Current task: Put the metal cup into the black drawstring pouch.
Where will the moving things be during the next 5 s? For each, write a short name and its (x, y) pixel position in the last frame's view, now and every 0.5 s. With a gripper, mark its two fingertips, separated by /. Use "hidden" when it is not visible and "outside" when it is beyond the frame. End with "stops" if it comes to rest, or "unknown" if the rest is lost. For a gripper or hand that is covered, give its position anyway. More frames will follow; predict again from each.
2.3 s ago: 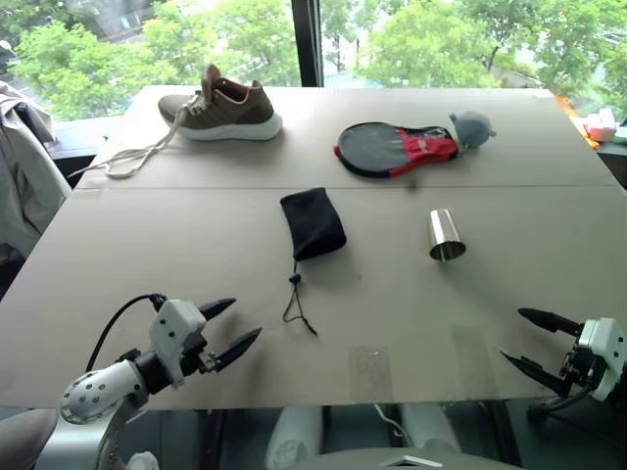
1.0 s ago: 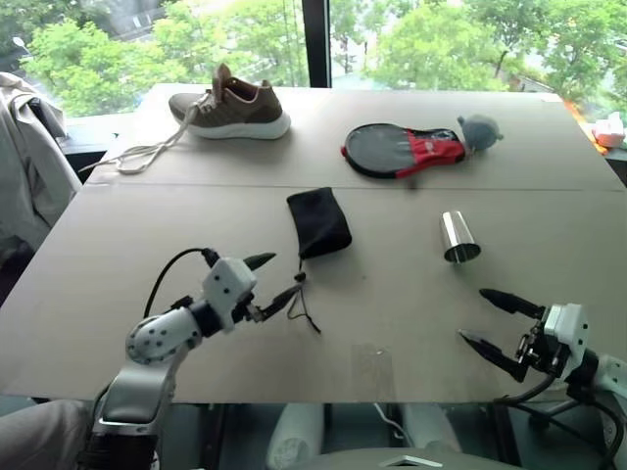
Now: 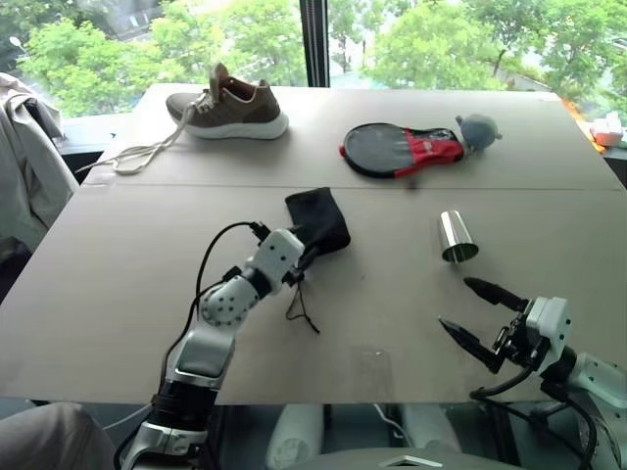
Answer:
black drawstring pouch: (317, 223) (324, 214) (332, 204) (336, 201) (343, 198) (352, 201) (353, 205) (350, 201) (343, 196) (343, 202) (347, 193)
metal cup: (457, 237) (456, 237) (455, 237) (456, 235) (415, 228) (386, 223) (386, 239) hidden hidden hidden hidden
left gripper: (305, 228)/(320, 246) (313, 221)/(318, 227) (319, 207)/(323, 212) (322, 202)/(326, 206) (329, 197)/(333, 201) (342, 202)/(345, 206) (352, 210)/(355, 214) (359, 215)/(362, 219) (367, 220)/(370, 224) (356, 201)/(360, 205) (343, 172)/(347, 176)
right gripper: (463, 279)/(438, 318) (473, 263)/(446, 295) (485, 244)/(456, 265) (483, 241)/(468, 251) (439, 236)/(433, 242) (412, 229)/(407, 236) (404, 235)/(398, 242) (384, 220)/(380, 226) (375, 215)/(371, 223) (406, 205)/(389, 220) (392, 217)/(369, 239)

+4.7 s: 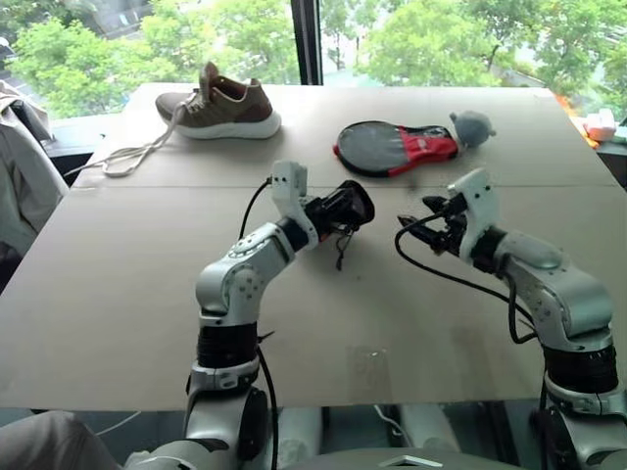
black drawstring pouch: (345, 206) (349, 184) (348, 183) (347, 182) (369, 172) (390, 163) (379, 163) (394, 164) (406, 176) (398, 180) (394, 184)
left gripper: (349, 190)/(353, 194) (340, 160)/(344, 164) (338, 155)/(342, 159) (337, 151)/(341, 155) (345, 162)/(351, 165) (357, 177)/(365, 178) (385, 121)/(407, 132) (400, 85)/(422, 99) (412, 112)/(418, 116) (411, 108)/(423, 117) (409, 122)/(414, 127)
right gripper: (422, 199)/(398, 217) (371, 229)/(350, 254) (358, 222)/(340, 241) (345, 214)/(330, 228) (396, 139)/(390, 145) (459, 42)/(453, 49) (447, 12)/(441, 19) (421, 15)/(414, 25) (409, 36)/(403, 47) (405, 32)/(399, 44) (414, 27)/(408, 36)

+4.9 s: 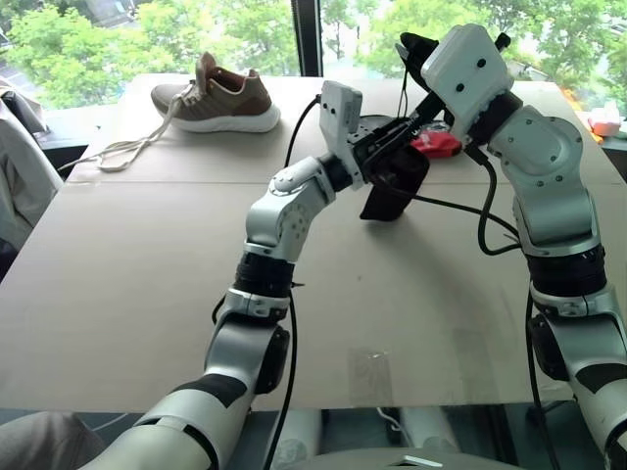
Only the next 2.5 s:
black drawstring pouch: (396, 182) (385, 193) (394, 196) (370, 221) (370, 251) (365, 251)
left gripper: (409, 119)/(413, 124) (409, 134)/(414, 140) (419, 135)/(427, 141) (364, 192)/(383, 206) (284, 268)/(302, 290) (253, 279)/(273, 303)
right gripper: (403, 34)/(397, 45) (459, 0)/(454, 0) outside (447, 8)/(439, 17) (435, 213)/(430, 220) (492, 282)/(472, 309)

